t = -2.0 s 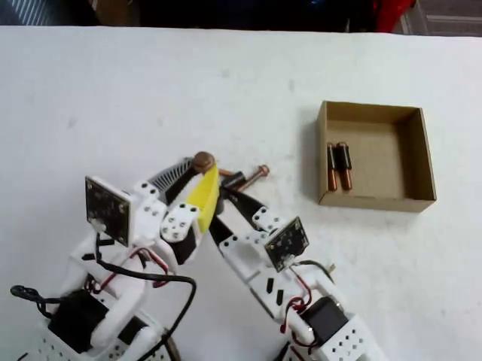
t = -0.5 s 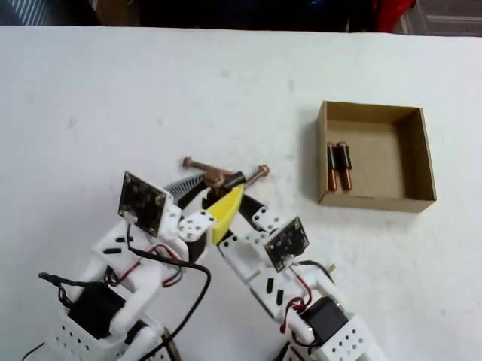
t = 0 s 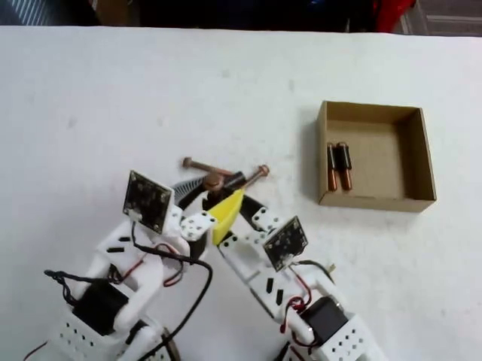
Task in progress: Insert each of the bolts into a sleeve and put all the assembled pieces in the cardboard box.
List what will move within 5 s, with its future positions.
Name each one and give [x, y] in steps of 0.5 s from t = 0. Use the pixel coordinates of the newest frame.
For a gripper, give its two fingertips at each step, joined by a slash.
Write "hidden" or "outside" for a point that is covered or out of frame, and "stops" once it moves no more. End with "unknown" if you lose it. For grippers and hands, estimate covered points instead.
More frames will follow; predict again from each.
copper bolt: [214, 190] [214, 192] [215, 203] [219, 201] [223, 199] [245, 190] [279, 176] [308, 157] hidden [364, 138] hidden
black sleeve: [215, 202] [215, 202] [215, 203] [219, 201] [223, 200] [245, 191] [280, 177] [309, 157] hidden hidden hidden
left gripper: [206, 178]/[244, 189] [206, 178]/[243, 192] [197, 168]/[230, 180] [167, 163]/[187, 170] [136, 158]/[145, 160] [123, 164]/[128, 165] [122, 178]/[127, 178] [121, 190]/[127, 190] [123, 193]/[128, 193] stops
right gripper: [205, 199]/[221, 189] [204, 200]/[221, 190] [204, 202]/[221, 190] [208, 200]/[226, 189] [212, 198]/[231, 188] [234, 188]/[255, 179] [269, 172]/[290, 166] [297, 150]/[319, 148] [339, 125]/[357, 122] [356, 128]/[371, 128] [352, 138]/[366, 140]

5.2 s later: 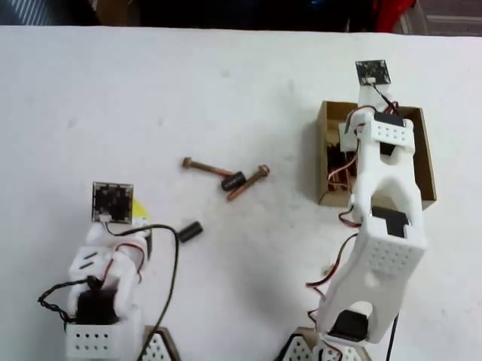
left gripper: [125, 196]/[131, 196] [125, 194]/[131, 194] [125, 194]/[131, 194] [98, 201]/[104, 201] [71, 208]/[78, 207] [54, 212]/[62, 212] [52, 214]/[60, 213] [45, 218]/[53, 217] [44, 219]/[52, 217] [41, 221]/[48, 220] [41, 221]/[48, 220]
right gripper: [349, 143]/[363, 144] [346, 144]/[364, 144] [331, 130]/[350, 128] [279, 167]/[293, 158] [226, 204]/[235, 187] [193, 229]/[199, 209] [190, 237]/[195, 216] [190, 241]/[193, 221] [188, 241]/[192, 221] stops

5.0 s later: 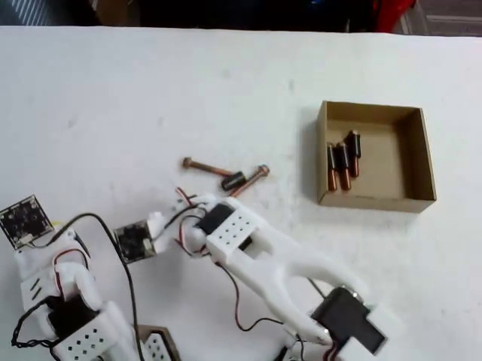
left gripper: [41, 221]/[48, 220] [41, 221]/[48, 220] [42, 220]/[50, 219] [43, 220]/[50, 218] [43, 220]/[50, 218] [43, 220]/[50, 218] [43, 220]/[50, 218] [44, 219]/[51, 218] [46, 219]/[53, 218] [47, 219]/[55, 217] [51, 217]/[59, 215]
right gripper: [187, 241]/[189, 220] [188, 247]/[189, 227] [190, 243]/[188, 224] [192, 239]/[189, 224] [210, 220]/[210, 205] [239, 204]/[247, 191] [256, 198]/[268, 188] [260, 197]/[272, 187] [264, 197]/[276, 188] [267, 196]/[279, 188] [272, 187]/[284, 180]

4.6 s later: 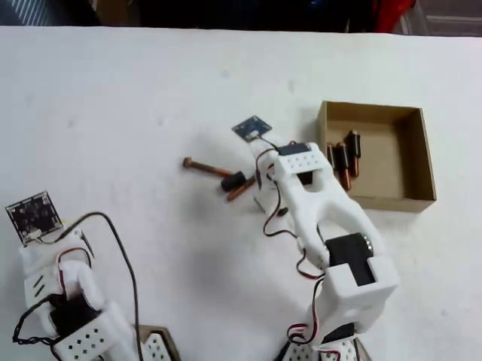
black sleeve: hidden hidden hidden [280, 190] [283, 201] [301, 203] [308, 203] [312, 204] [314, 204] stops
left gripper: [47, 219]/[55, 217] [52, 216]/[60, 215] [59, 214]/[67, 213] [69, 213]/[77, 212] [91, 212]/[99, 213] [108, 206]/[117, 210] [116, 200]/[126, 207] [121, 195]/[132, 204] [140, 192]/[153, 203] [170, 189]/[183, 203] [199, 186]/[212, 203]
right gripper: [268, 196]/[280, 188] [273, 185]/[285, 178] [275, 182]/[289, 175] [273, 191]/[289, 183] [273, 202]/[290, 194] [290, 202]/[309, 197] [297, 201]/[317, 198] [301, 201]/[321, 198] [304, 201]/[324, 199] stops

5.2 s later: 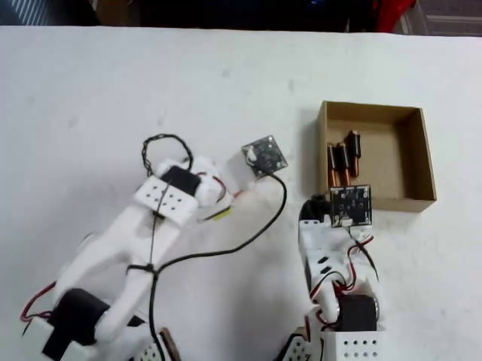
black sleeve: [319, 205] [319, 205] [319, 205] [319, 205] [319, 205] [319, 205] [319, 205] [319, 205] [314, 204] [310, 204] [301, 203]
left gripper: [211, 185]/[224, 203] [233, 174]/[247, 193] [245, 168]/[259, 188] [249, 165]/[263, 184] [246, 165]/[259, 181] [247, 169]/[260, 183] [251, 172]/[258, 179] [248, 157]/[255, 165] [249, 157]/[256, 164] [249, 156]/[257, 164] [244, 156]/[253, 163]
right gripper: [308, 201]/[328, 199] [308, 201]/[328, 199] [308, 201]/[328, 199] [308, 201]/[328, 199] [308, 201]/[328, 199] [308, 201]/[328, 199] [308, 201]/[328, 199] [308, 201]/[328, 199] [304, 201]/[324, 199] [299, 201]/[320, 199] [290, 200]/[311, 197]

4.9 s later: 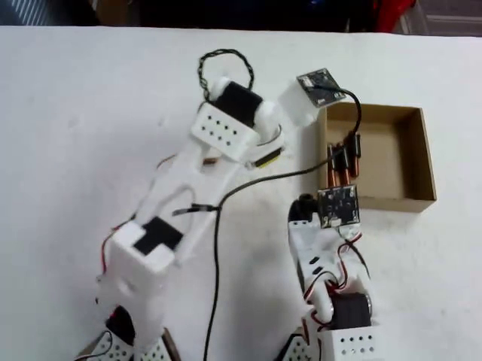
black sleeve: [307, 204] [279, 200] [251, 197] [237, 195] [232, 194] [227, 192] stops
copper bolt: hidden hidden hidden hidden hidden [214, 137] [215, 140] [217, 145] [217, 149] [217, 152] [216, 160]
left gripper: [250, 156]/[258, 163] [221, 157]/[230, 164] [191, 159]/[201, 165] [185, 152]/[197, 158] [195, 141]/[209, 147] [205, 129]/[220, 135] [210, 127]/[226, 133] [211, 133]/[228, 137] [211, 137]/[228, 141] [210, 140]/[228, 144] [210, 148]/[227, 153]
right gripper: [296, 201]/[316, 199] [268, 198]/[288, 193] [241, 195]/[259, 187] [227, 193]/[245, 183] [222, 192]/[239, 181] [217, 191]/[234, 180] stops

